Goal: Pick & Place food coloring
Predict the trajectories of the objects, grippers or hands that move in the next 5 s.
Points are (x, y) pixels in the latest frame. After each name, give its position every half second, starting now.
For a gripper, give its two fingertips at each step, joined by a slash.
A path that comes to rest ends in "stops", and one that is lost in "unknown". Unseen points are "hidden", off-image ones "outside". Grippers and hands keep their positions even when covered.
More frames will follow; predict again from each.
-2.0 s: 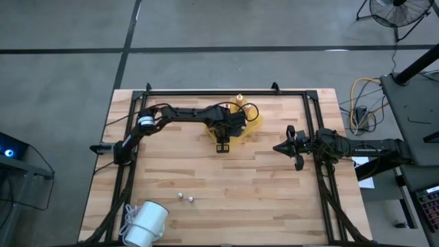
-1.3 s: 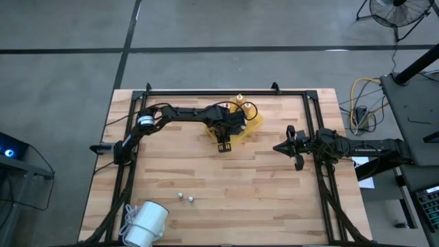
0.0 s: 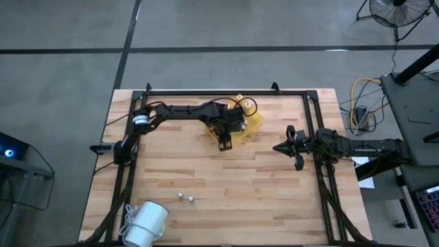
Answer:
robot's left gripper: (227, 134)/(227, 138) (227, 132)/(228, 136) (219, 147)/(219, 152) (209, 163)/(208, 168) (191, 177)/(188, 182) (184, 181)/(181, 186) (185, 187)/(181, 190) (181, 191)/(176, 193) (184, 193)/(178, 195) stops

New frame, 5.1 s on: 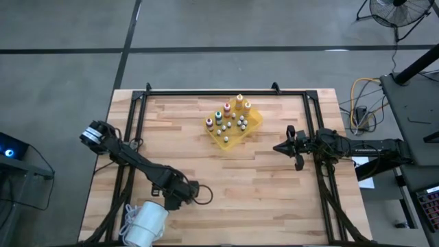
robot's left gripper: (183, 195)/(178, 195) (184, 197)/(179, 196) (184, 197)/(179, 196) (184, 197)/(180, 197) (183, 197)/(181, 197) (192, 188)/(190, 189) (211, 163)/(210, 165) (215, 142)/(214, 144) (219, 139)/(218, 140) (227, 129)/(227, 131) (226, 129)/(226, 131)

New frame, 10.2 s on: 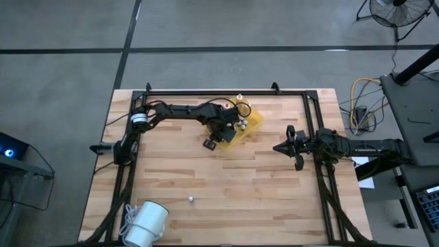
robot's left gripper: (223, 137)/(222, 138) (224, 135)/(222, 139) (224, 133)/(222, 137) (224, 132)/(222, 136) (224, 149)/(221, 153) (214, 172)/(212, 176) (197, 192)/(193, 196) (191, 198)/(186, 201) (196, 202)/(191, 204) (200, 199)/(197, 204) (197, 199)/(199, 203)

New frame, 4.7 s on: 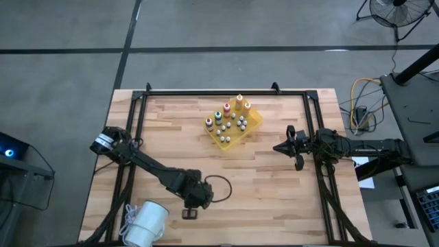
robot's left gripper: (199, 198)/(199, 203) (193, 198)/(196, 201) (184, 195)/(188, 202) (191, 198)/(196, 206) (191, 197)/(196, 206) (190, 197)/(195, 205) (192, 198)/(195, 203) (192, 200)/(194, 202) (197, 195)/(198, 197) (210, 167)/(211, 169) (218, 140)/(219, 141)

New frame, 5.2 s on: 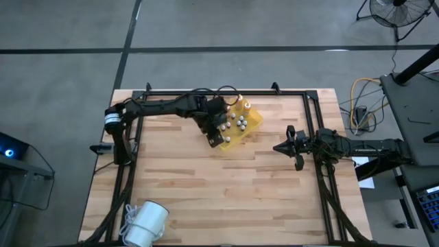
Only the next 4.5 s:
robot's left gripper: (218, 136)/(219, 137) (220, 129)/(220, 131) (232, 119)/(232, 121) (234, 121)/(234, 122) (232, 123)/(232, 125) (233, 126)/(233, 128) (236, 124)/(237, 126) (234, 129)/(235, 131) stops

